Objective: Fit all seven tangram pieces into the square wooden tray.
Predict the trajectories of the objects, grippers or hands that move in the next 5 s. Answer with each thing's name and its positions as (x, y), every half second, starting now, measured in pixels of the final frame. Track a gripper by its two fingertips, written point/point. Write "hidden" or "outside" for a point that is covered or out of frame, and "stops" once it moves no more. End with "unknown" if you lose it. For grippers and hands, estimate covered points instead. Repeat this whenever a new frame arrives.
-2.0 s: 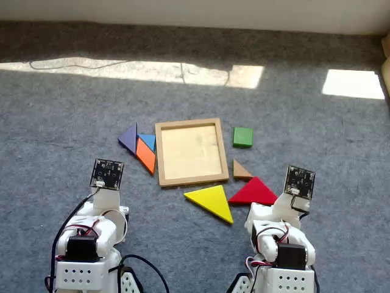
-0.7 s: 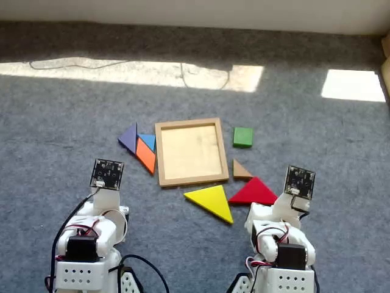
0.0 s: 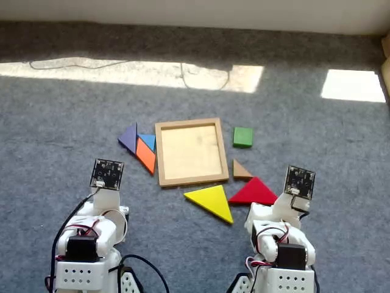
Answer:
right gripper: (266, 234)/(271, 236) (266, 234)/(271, 236) (275, 232)/(280, 234) (277, 216)/(281, 217) (244, 201)/(249, 201) (219, 204)/(229, 198) (208, 206)/(231, 189) (206, 207)/(231, 189) (207, 206)/(229, 191) (209, 205)/(226, 192) (209, 205)/(225, 192)

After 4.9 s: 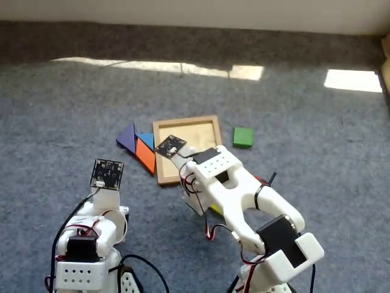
large yellow triangle: (213, 198) (211, 199) (196, 164) (187, 155) (177, 147) (177, 150) (172, 150) stops
right gripper: (210, 205)/(225, 192) (208, 203)/(224, 190) (191, 172)/(208, 160) (182, 163)/(200, 155) (173, 153)/(192, 151) (180, 148)/(198, 143) (183, 155)/(200, 150) (167, 164)/(184, 156) (193, 144)/(211, 137) (243, 160)/(262, 157) (237, 175)/(258, 175)

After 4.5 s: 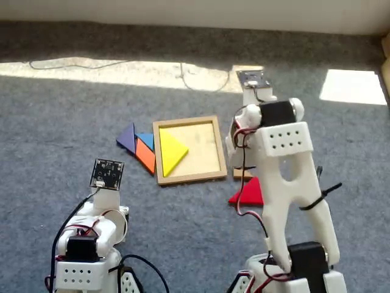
large red triangle: (255, 193) hidden hidden (255, 193) (261, 196) (274, 198) stops
right gripper: (243, 160)/(262, 157) (237, 175)/(258, 175) (231, 191)/(254, 193) (229, 203)/(255, 207) (247, 209)/(272, 212) (268, 216)/(292, 221) (265, 195)/(291, 207) (260, 189)/(288, 205) (255, 192)/(286, 212) (254, 195)/(289, 216) (254, 197)/(289, 218)

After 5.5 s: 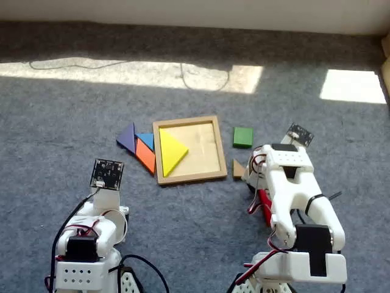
large red triangle: (274, 198) (274, 197) (275, 197) (275, 196) (274, 196) (273, 196) hidden hidden (263, 153) (263, 146) (264, 146)
right gripper: (255, 195)/(286, 211) (257, 195)/(284, 209) (258, 194)/(282, 207) (260, 194)/(281, 206) (259, 194)/(280, 205) (259, 195)/(278, 205) (257, 189)/(277, 193) (255, 178)/(275, 175) (249, 169)/(266, 155) (251, 150)/(272, 146) (252, 148)/(274, 148)

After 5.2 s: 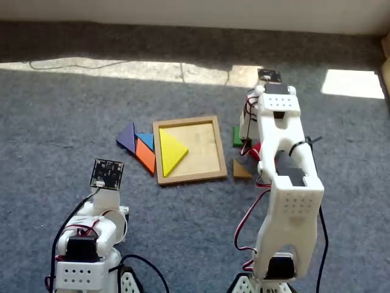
large red triangle: (264, 146) (265, 150) (265, 150) (264, 150) (262, 149) (261, 147) (259, 143) (258, 139) (258, 136) (258, 138) (257, 143)
green square: (243, 137) (241, 138) (241, 138) (241, 138) (241, 138) (239, 133) (224, 104) (210, 76) (205, 65) stops
right gripper: (252, 147)/(275, 149) (252, 153)/(281, 156) (252, 153)/(282, 156) (252, 153)/(280, 156) (252, 152)/(278, 157) (252, 151)/(276, 156) (250, 144)/(274, 150) (248, 136)/(272, 145) (245, 131)/(271, 141) (243, 132)/(271, 142) (241, 139)/(274, 146)

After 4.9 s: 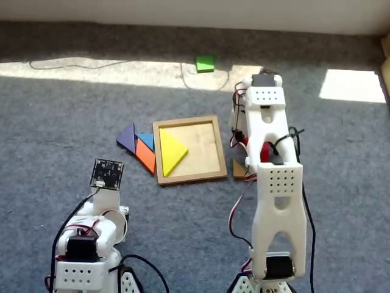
large red triangle: (257, 143) (257, 143) (255, 132) (254, 130) (252, 129) (251, 128) (251, 143) (250, 153) (251, 152) (255, 155) (263, 170)
right gripper: (241, 139)/(274, 146) (240, 140)/(274, 145) (243, 136)/(266, 143) (245, 130)/(267, 136) (247, 125)/(268, 129) (250, 119)/(269, 123) (259, 133)/(278, 134) (258, 141)/(277, 138) (243, 142)/(262, 136) (246, 143)/(264, 139) (269, 154)/(288, 153)

